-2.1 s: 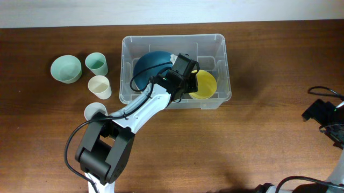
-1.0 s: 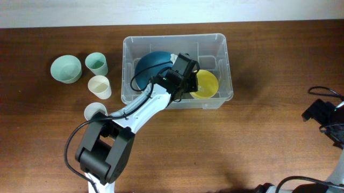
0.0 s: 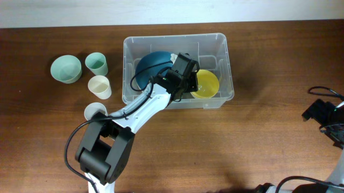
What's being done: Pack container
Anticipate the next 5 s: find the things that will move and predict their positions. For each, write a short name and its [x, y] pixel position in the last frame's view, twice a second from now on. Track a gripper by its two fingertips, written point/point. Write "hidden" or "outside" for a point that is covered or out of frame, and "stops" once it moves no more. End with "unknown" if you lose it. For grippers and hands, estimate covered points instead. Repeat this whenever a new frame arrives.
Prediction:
robot's left gripper: [190, 80]/[190, 80] [190, 80]/[191, 80] [189, 82]/[190, 82] [189, 83]/[190, 83] [187, 72]/[194, 73] [110, 46]/[123, 42] [44, 70]/[57, 59] [55, 88]/[65, 76] [60, 91]/[68, 80] [59, 87]/[67, 76] [63, 91]/[70, 81]

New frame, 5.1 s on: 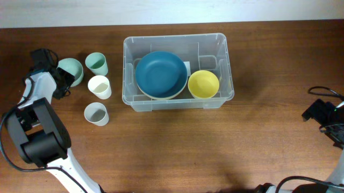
mint green bowl: [69, 72] [74, 76] [47, 62] [56, 15] [109, 37] [163, 58] [205, 77] [203, 84] [207, 81] stops
robot's left gripper: [64, 90]/[69, 83] [66, 87]/[66, 87] [32, 76]/[33, 76] [61, 23]/[61, 23] [177, 43]/[177, 43] [192, 72]/[192, 72] [192, 74]/[192, 74] [190, 79]/[192, 79] [194, 78]/[194, 78] stops

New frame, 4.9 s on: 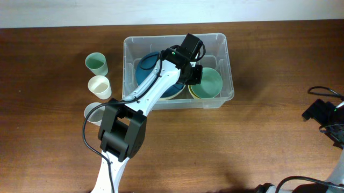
mint green cup: [97, 64] [97, 64] [97, 64] [97, 64] [97, 64] [97, 64] [97, 64] [97, 64] [97, 64] [95, 59] [83, 37]
robot's left gripper: [193, 79]/[196, 79] [190, 78]/[195, 78] [191, 77]/[192, 77] [189, 76]/[195, 76] [187, 61]/[199, 63] [118, 33]/[147, 30] [60, 48]/[88, 37] [78, 68]/[101, 58] [82, 75]/[104, 65] [91, 68]/[91, 67] [73, 46]/[74, 46]

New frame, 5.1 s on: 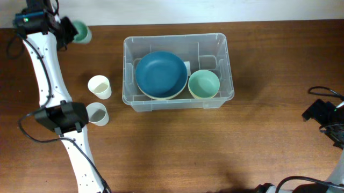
mint green cup: [80, 32] [157, 13] [176, 33] [195, 52] [198, 60] [197, 59] stops
robot's left gripper: [73, 35]/[73, 35] [153, 15]/[153, 15] [189, 39]/[189, 39] [192, 53]/[192, 53] [189, 59]/[194, 59] [187, 55]/[198, 56] [184, 39]/[204, 40] [98, 29]/[123, 22] [84, 43]/[107, 33] [73, 72]/[97, 58] [75, 92]/[98, 79]

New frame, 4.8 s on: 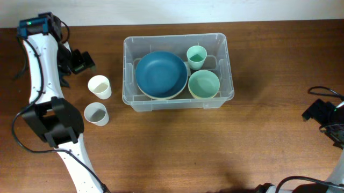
cream cup: [100, 87] [100, 87] [95, 78] [90, 69] [110, 22] [151, 25] [195, 37] [195, 41] [196, 47] [196, 50] [197, 52]
robot's left gripper: [73, 87]/[96, 73] [77, 98]/[100, 86] [86, 92]/[93, 88] [84, 76]/[84, 75] [94, 22]/[95, 22] [182, 31]/[183, 31] [185, 36]/[186, 36] [186, 38]/[187, 38] [186, 42]/[187, 42] [186, 49]/[189, 50] [184, 42]/[195, 43]

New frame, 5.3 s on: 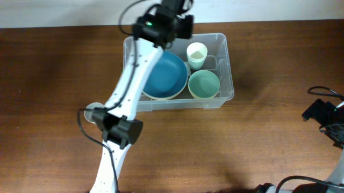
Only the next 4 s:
grey cup: [97, 114] [97, 114] [97, 114] [97, 114] [97, 114] [97, 114] [99, 114] [102, 113] [81, 86]
robot's left gripper: [173, 23]/[187, 24] [99, 28]/[116, 25] [84, 53]/[101, 47] [60, 105]/[76, 93] [80, 120]/[94, 110] [87, 124]/[99, 114] [89, 126]/[100, 116] [95, 121]/[95, 121] [79, 100]/[79, 99]

